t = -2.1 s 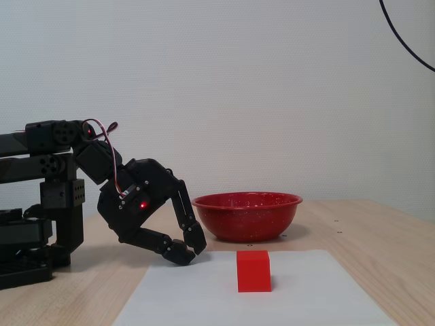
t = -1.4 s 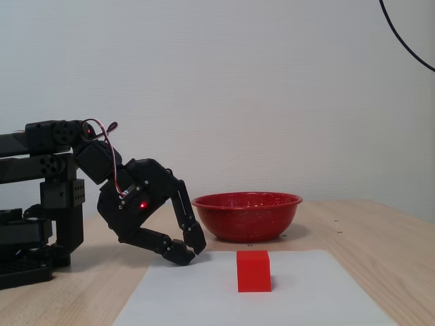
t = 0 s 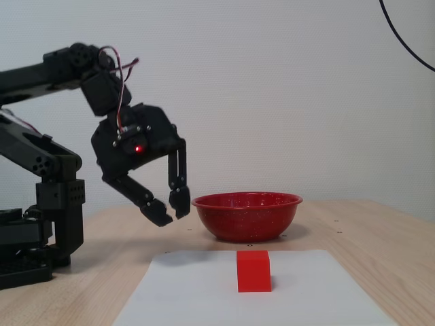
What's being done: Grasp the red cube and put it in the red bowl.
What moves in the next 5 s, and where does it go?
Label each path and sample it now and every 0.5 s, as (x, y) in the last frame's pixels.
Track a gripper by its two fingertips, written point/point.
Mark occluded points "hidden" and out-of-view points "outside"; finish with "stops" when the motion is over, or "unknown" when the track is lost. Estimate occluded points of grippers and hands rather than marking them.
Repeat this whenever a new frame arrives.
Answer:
red cube: (254, 271) (254, 271) (254, 271) (254, 271) (254, 271) (254, 271) (254, 271) (255, 271) (259, 247) (271, 217) (272, 189)
black robot gripper: (169, 223)/(179, 218) (190, 215)/(207, 209) (198, 224)/(235, 217) (201, 244)/(279, 231) (205, 266)/(295, 258) (213, 274)/(304, 267) (222, 276)/(294, 272) (232, 278)/(281, 277) (239, 255)/(279, 253) (253, 226)/(290, 221) (257, 199)/(289, 190)

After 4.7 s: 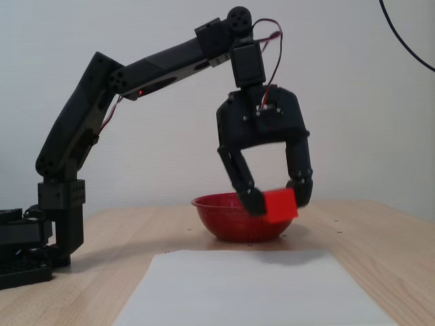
red cube: (279, 206) (268, 178) (256, 151) (252, 176) (254, 194) hidden hidden hidden hidden hidden hidden
black robot gripper: (262, 215)/(298, 207) (254, 188)/(282, 178) (245, 162)/(267, 149) (241, 186)/(263, 176) (243, 203)/(266, 196) (244, 193)/(263, 186) (242, 173)/(255, 168) (238, 159)/(245, 156) (226, 174)/(233, 170) (224, 202)/(231, 195) (218, 220)/(226, 212)

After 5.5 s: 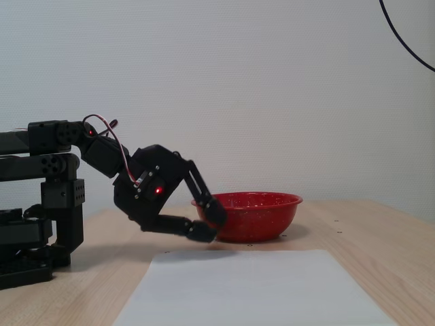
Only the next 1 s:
black robot gripper: (213, 238)/(220, 228) (194, 257)/(202, 250) (190, 260)/(198, 254)

